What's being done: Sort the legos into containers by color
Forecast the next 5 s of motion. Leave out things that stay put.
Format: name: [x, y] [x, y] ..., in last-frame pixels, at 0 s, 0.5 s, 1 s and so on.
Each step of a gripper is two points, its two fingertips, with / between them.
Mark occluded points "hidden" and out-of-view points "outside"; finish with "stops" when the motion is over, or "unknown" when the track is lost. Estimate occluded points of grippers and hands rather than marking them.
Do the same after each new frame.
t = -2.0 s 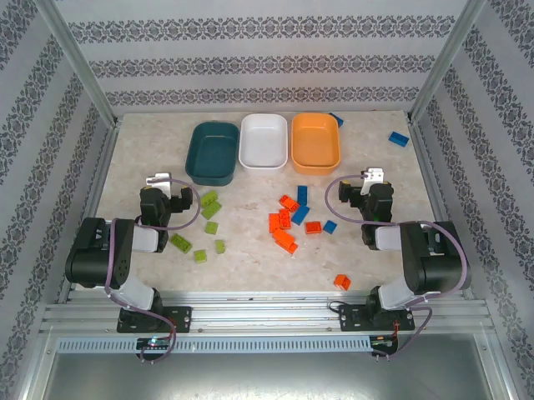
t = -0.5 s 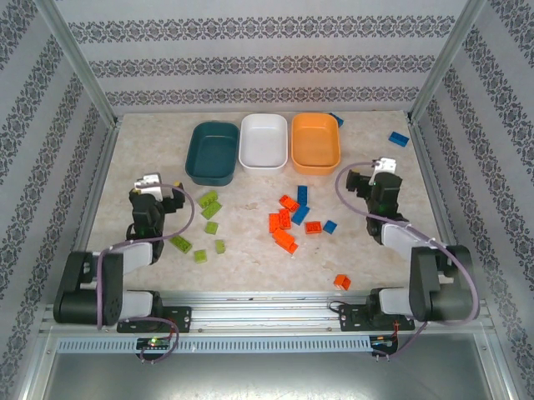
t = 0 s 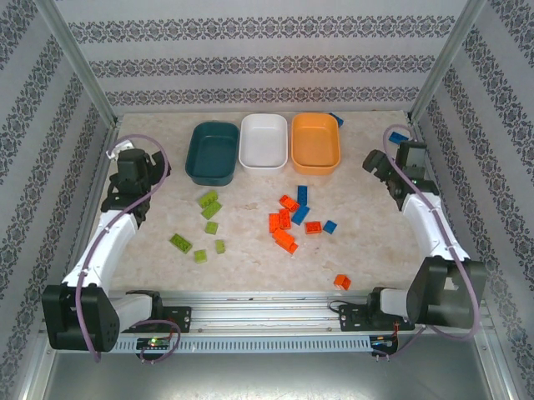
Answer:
blue lego brick: [335, 120] [335, 120] [335, 120] [335, 120] [335, 120] [338, 123] [348, 142] [358, 160] [360, 163] stops
robot's left gripper: [127, 173]/[156, 158] [161, 168]/[188, 155] [175, 173]/[203, 162] [178, 178]/[205, 167] [178, 180]/[206, 169] [178, 179]/[205, 168] [179, 175]/[205, 163] [185, 175]/[210, 162] [192, 177]/[216, 164] [187, 174]/[213, 162] [186, 177]/[212, 166]
robot's right gripper: [373, 160]/[398, 176] [356, 146]/[371, 162] [352, 130]/[353, 132] [345, 117]/[345, 117] [339, 114]/[339, 114] [336, 123]/[336, 123] [353, 148]/[353, 148] [356, 164]/[363, 173] [358, 165]/[375, 176] [354, 157]/[372, 169] [353, 160]/[370, 171]

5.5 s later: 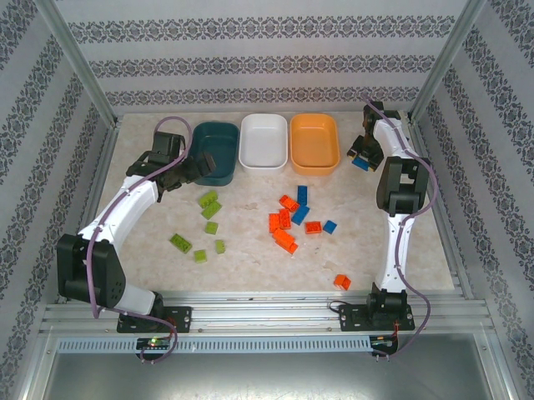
blue lego brick: [360, 163] [358, 163] [330, 145] [309, 154] [303, 162] stops
robot's left gripper: [182, 177]/[208, 166] [184, 179]/[210, 167] [186, 183]/[210, 170] [183, 181]/[208, 168] [183, 181]/[208, 168] [182, 184]/[207, 170] [183, 176]/[208, 162] [184, 169]/[210, 156] [183, 172]/[210, 160] [181, 183]/[208, 171] [176, 187]/[203, 175]
robot's right gripper: [356, 160]/[369, 168] [358, 161]/[372, 170] [316, 135]/[330, 143] [303, 152]/[319, 159] [303, 144]/[322, 152] [348, 121]/[368, 133] [376, 134]/[398, 145] [392, 132]/[410, 144] [393, 127]/[404, 142] [401, 132]/[401, 132] [405, 134]/[405, 134]

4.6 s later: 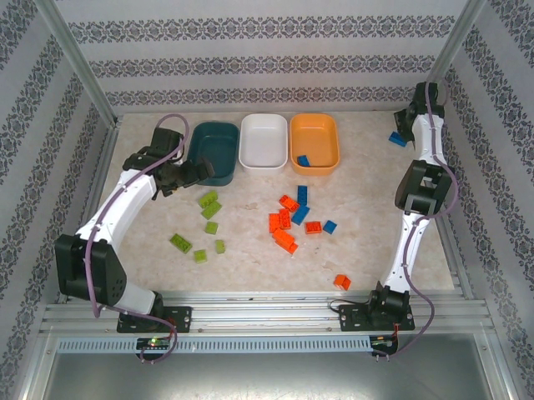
blue lego brick: [399, 139] [399, 139] [399, 139] [399, 139] [399, 139] [399, 139] [399, 139] [399, 139] hidden [375, 160] [368, 163]
robot's left gripper: [180, 185]/[207, 174] [176, 185]/[203, 173] [175, 181]/[203, 169] [174, 184]/[201, 172] [176, 185]/[203, 173] [173, 180]/[201, 168] [169, 188]/[196, 175] [170, 195]/[197, 182] [171, 188]/[198, 174] [169, 181]/[196, 167] [171, 189]/[197, 174]
robot's right gripper: [403, 130]/[403, 130] [404, 138]/[404, 138] [398, 151]/[398, 151] [396, 151]/[396, 151] [405, 140]/[405, 140] [399, 154]/[399, 154] [383, 164]/[383, 165] [394, 139]/[394, 139] [398, 138]/[398, 138] [394, 147]/[394, 147] [350, 161]/[351, 167]

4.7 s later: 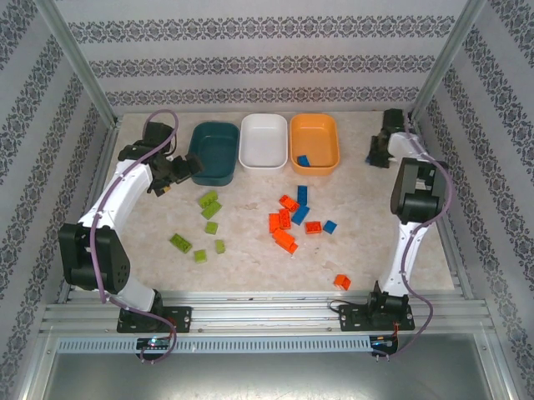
blue lego brick: [375, 160] [364, 164] [352, 169] [343, 173] [343, 173] [343, 173] [350, 173] [349, 153] [325, 132] [308, 144] [309, 143]
robot's left gripper: [170, 186]/[196, 171] [171, 192]/[196, 176] [170, 194]/[195, 178] [168, 192]/[194, 178] [167, 191]/[193, 177] [161, 193]/[188, 178] [159, 193]/[186, 178] [161, 193]/[187, 178] [161, 196]/[187, 180] [161, 203]/[187, 187] [173, 216]/[198, 202]
robot's right gripper: [374, 157]/[374, 157] [361, 155]/[366, 166] [352, 167]/[360, 182] [341, 174]/[343, 191] [348, 163]/[347, 181] [345, 167]/[344, 181] [349, 175]/[348, 183] [360, 155]/[360, 164] [318, 124]/[321, 133] [310, 130]/[317, 144] [310, 164]/[330, 175]

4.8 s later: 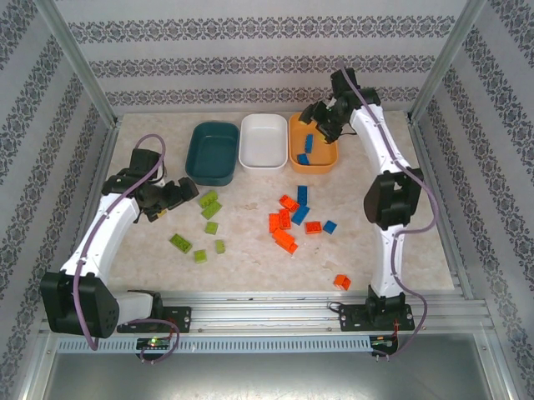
small blue lego brick: [330, 227] [330, 227] [330, 227] [329, 223] [328, 206] [322, 173] [309, 142] [302, 151] [297, 155] stops
robot's left gripper: [166, 210]/[193, 195] [183, 230]/[209, 219] [186, 232]/[213, 225] [185, 231]/[212, 225] [185, 231]/[212, 225] [189, 221]/[216, 215] [184, 218]/[210, 209] [180, 218]/[206, 209] [183, 222]/[208, 212] [189, 220]/[214, 210] [194, 222]/[218, 212]
robot's right gripper: [303, 124]/[317, 137] [327, 215]/[345, 226] [325, 215]/[339, 227] [325, 224]/[338, 235] [330, 228]/[337, 234] [319, 156]/[326, 163] [306, 136]/[313, 142] [303, 143]/[314, 152] [309, 145]/[324, 153] [328, 227]/[350, 234] [334, 271]/[355, 281]

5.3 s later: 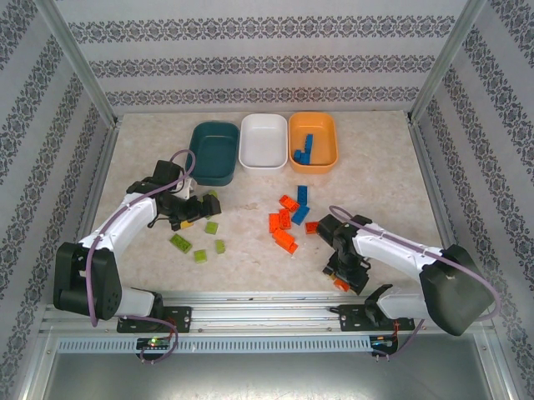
small orange lego brick: [342, 282] [339, 281] [317, 239] [295, 197] [273, 155] [261, 162] stops
small green lego brick: [211, 227] [211, 227] [211, 227] [211, 227] [211, 227] [211, 227] [211, 227] [211, 227] [211, 225] [209, 213] hidden
robot's left gripper: [194, 223]/[218, 213] [194, 223]/[218, 214] [194, 224]/[219, 214] [194, 222]/[219, 212] [190, 224]/[215, 215] [195, 228]/[217, 224] [199, 229]/[219, 230] [205, 229]/[220, 231] [208, 230]/[216, 231] [206, 207]/[214, 208] [199, 180]/[207, 180]
robot's right gripper: [335, 279]/[352, 290] [332, 279]/[343, 287] [320, 251]/[330, 259] [275, 158]/[284, 165] [266, 152]/[277, 162] [267, 150]/[281, 161] [297, 195]/[312, 206] [309, 226]/[327, 237] [316, 223]/[327, 240] [312, 218]/[319, 236] [310, 225]/[315, 236]

